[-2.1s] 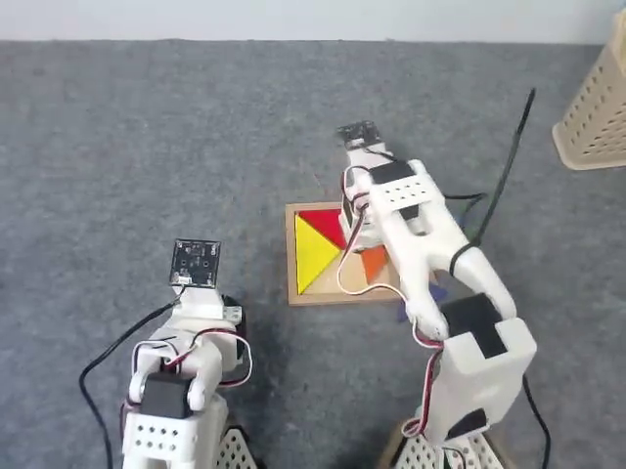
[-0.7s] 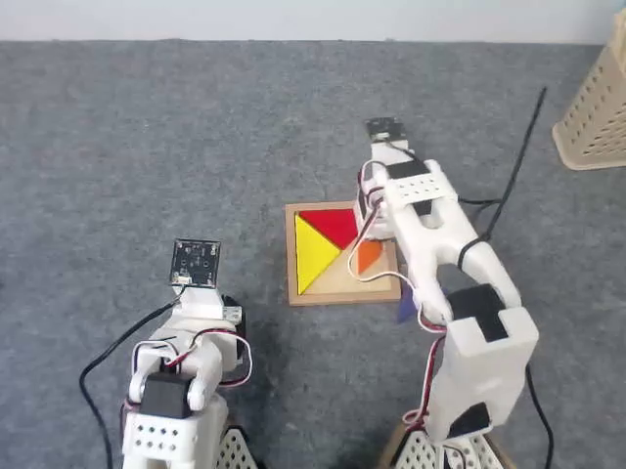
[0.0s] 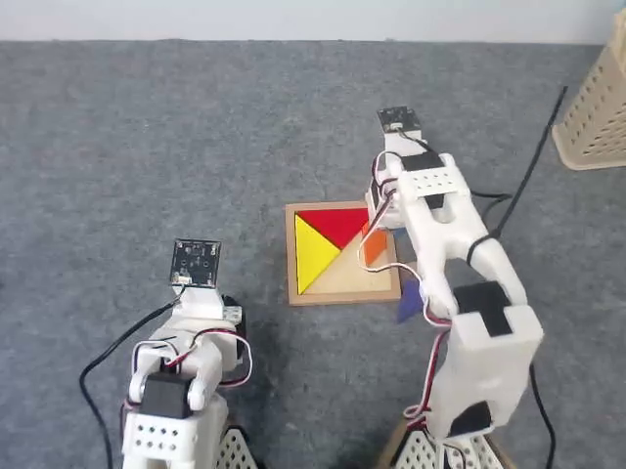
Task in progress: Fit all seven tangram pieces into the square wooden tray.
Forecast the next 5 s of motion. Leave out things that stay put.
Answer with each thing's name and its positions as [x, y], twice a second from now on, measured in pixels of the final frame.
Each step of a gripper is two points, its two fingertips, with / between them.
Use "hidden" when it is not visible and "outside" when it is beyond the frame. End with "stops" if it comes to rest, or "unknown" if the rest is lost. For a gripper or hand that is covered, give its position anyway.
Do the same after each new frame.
right gripper: [386, 226]/[398, 224] [414, 234]/[426, 234] [413, 247]/[427, 242] [413, 259]/[428, 250] [413, 271]/[429, 258] [411, 269]/[429, 255] [412, 273]/[430, 258] [413, 272]/[429, 259] [417, 265]/[435, 253] [419, 262]/[438, 250] [413, 271]/[431, 257]

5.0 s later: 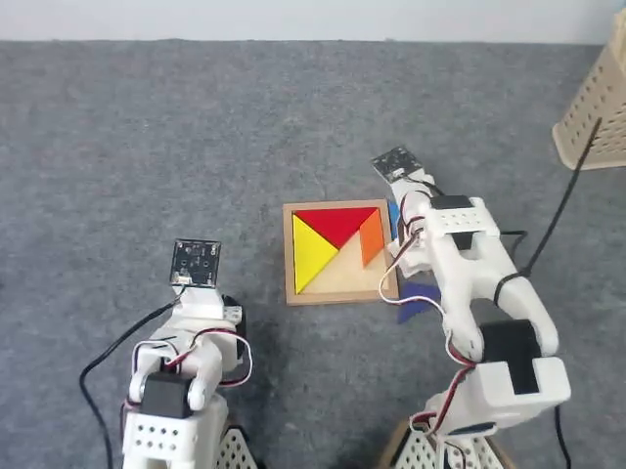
small brown triangle piece: [420, 267] [419, 266] [419, 265] hidden hidden [348, 244] [346, 240] hidden hidden [356, 250] hidden
right gripper: [413, 271]/[431, 257] [412, 272]/[429, 257] [413, 270]/[428, 258] [411, 265]/[425, 254] [383, 252]/[397, 242] [339, 245]/[352, 233] [339, 242]/[352, 231] [341, 245]/[354, 233] [342, 247]/[356, 234] [340, 245]/[354, 232] [340, 252]/[354, 239]

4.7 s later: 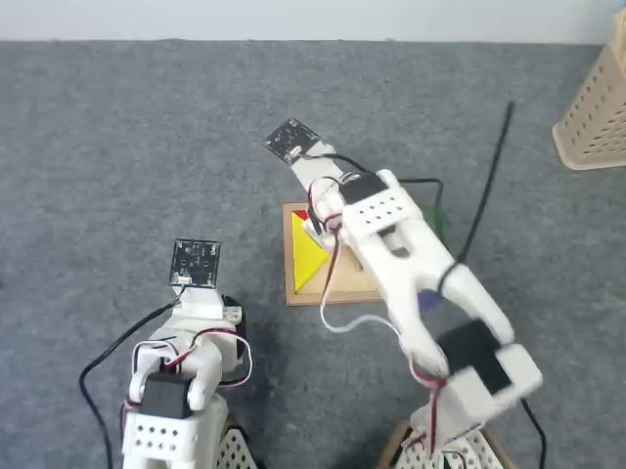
right gripper: [338, 243]/[353, 231] [341, 257]/[355, 245] [342, 257]/[355, 246] [342, 258]/[356, 247] [342, 258]/[356, 248] [346, 259]/[360, 249] [355, 257]/[368, 249] [365, 252]/[378, 245] [351, 268]/[362, 260] [352, 271]/[362, 263] [347, 288]/[356, 280]

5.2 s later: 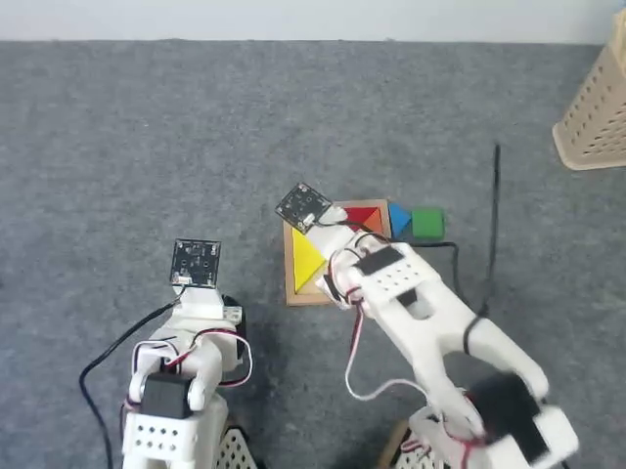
right gripper: [345, 295]/[354, 286] [359, 289]/[369, 280] [353, 298]/[362, 289] [346, 301]/[354, 291] [356, 295]/[365, 286] [348, 296]/[357, 287] [359, 275]/[369, 266] [341, 280]/[351, 272] [340, 279]/[350, 270] [337, 282]/[347, 273] [344, 282]/[354, 273]

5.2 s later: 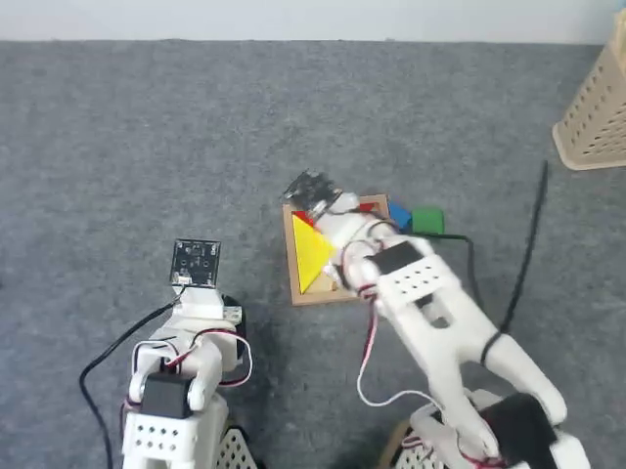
small brown triangle piece: [345, 274] [345, 274] [345, 274] [345, 274] [345, 274] [331, 277] [326, 279] [330, 276] [335, 270] [332, 271] [328, 275]
right gripper: [349, 280]/[359, 272] [377, 267]/[386, 259] [378, 254]/[387, 246] [353, 278]/[363, 269] [349, 279]/[359, 271] [335, 287]/[344, 278] [341, 288]/[350, 279] [345, 290]/[354, 281] [351, 277]/[360, 269] [340, 278]/[350, 269] [332, 285]/[341, 276]

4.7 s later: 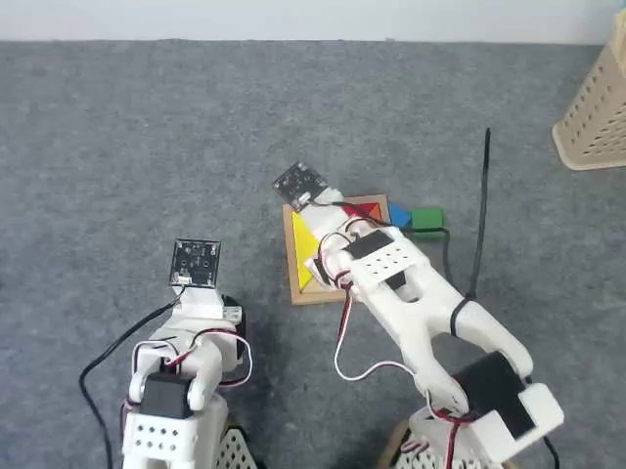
small brown triangle piece: [330, 273] [327, 277] [332, 279] [338, 282] [337, 282] [334, 279] [334, 274] [334, 269] [335, 268] [335, 268] [343, 261]
right gripper: [334, 281]/[343, 273] [331, 287]/[339, 278] [342, 288]/[350, 279] [353, 289]/[361, 280] [349, 288]/[358, 278] [339, 285]/[348, 275] [341, 282]/[350, 273] [343, 279]/[352, 270] [349, 272]/[358, 263] [352, 294]/[361, 285] [358, 278]/[366, 269]

